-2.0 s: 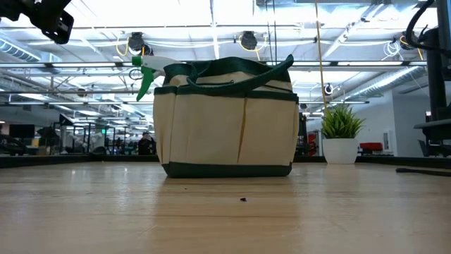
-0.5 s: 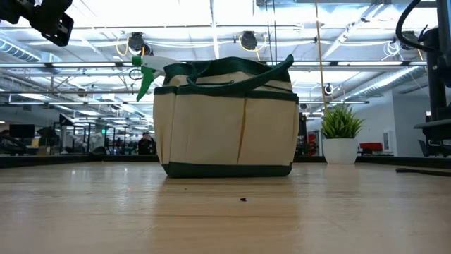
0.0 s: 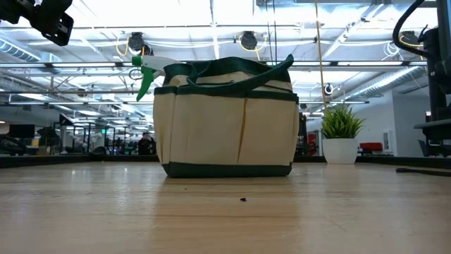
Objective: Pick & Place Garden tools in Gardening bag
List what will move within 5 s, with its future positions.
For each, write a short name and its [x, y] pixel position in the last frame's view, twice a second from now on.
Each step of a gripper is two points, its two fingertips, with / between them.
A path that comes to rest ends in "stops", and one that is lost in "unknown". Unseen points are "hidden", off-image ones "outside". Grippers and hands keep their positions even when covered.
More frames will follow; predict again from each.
dark pruning shears with strap: [435, 173] [435, 173] [435, 173] [437, 173] [436, 172] [427, 138] hidden hidden hidden hidden hidden
robot's left gripper: outside outside outside outside outside [80, 8]/outside [80, 8]/outside [80, 8]/outside [80, 5]/outside [81, 1]/outside [86, 6]/outside
robot's right gripper: outside outside outside outside outside [449, 135]/outside [352, 35]/[353, 42] outside outside outside outside

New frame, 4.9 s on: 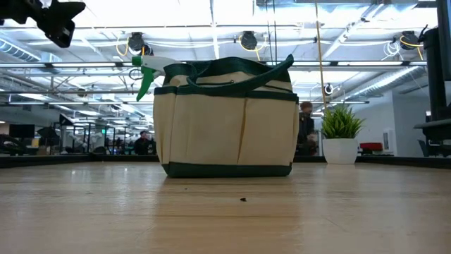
dark pruning shears with strap: hidden hidden [297, 7] [259, 10] [240, 28] [242, 47] hidden hidden hidden hidden hidden
robot's left gripper: [83, 3]/outside [89, 10]/outside [88, 20]/outside [87, 29]/[63, 6] stops
robot's right gripper: outside outside outside outside [229, 10]/[231, 12] [238, 41]/[240, 43] [222, 79]/[224, 81] [217, 78]/[223, 84] [214, 74]/[220, 80] [216, 48]/[221, 55] [227, 3]/[229, 11]

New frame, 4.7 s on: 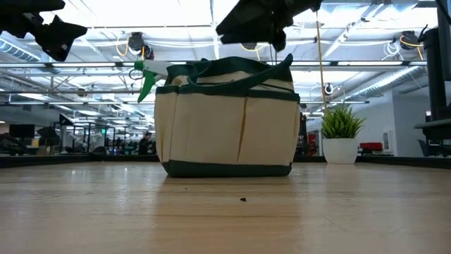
robot's left gripper: [86, 30]/[62, 5] [85, 27]/[61, 1] [74, 3]/outside [92, 14]/outside [92, 30]/[70, 9] [89, 37]/[64, 17] [84, 42]/[56, 25] [82, 41]/[52, 24] [82, 44]/[52, 29] stops
robot's right gripper: [219, 34]/[223, 41] outside outside outside [354, 3]/[354, 3] [363, 45]/[363, 45] [365, 34]/[364, 35] [368, 70]/[368, 70] [368, 73]/[368, 73] [369, 73]/[368, 74] [366, 60]/[365, 60]

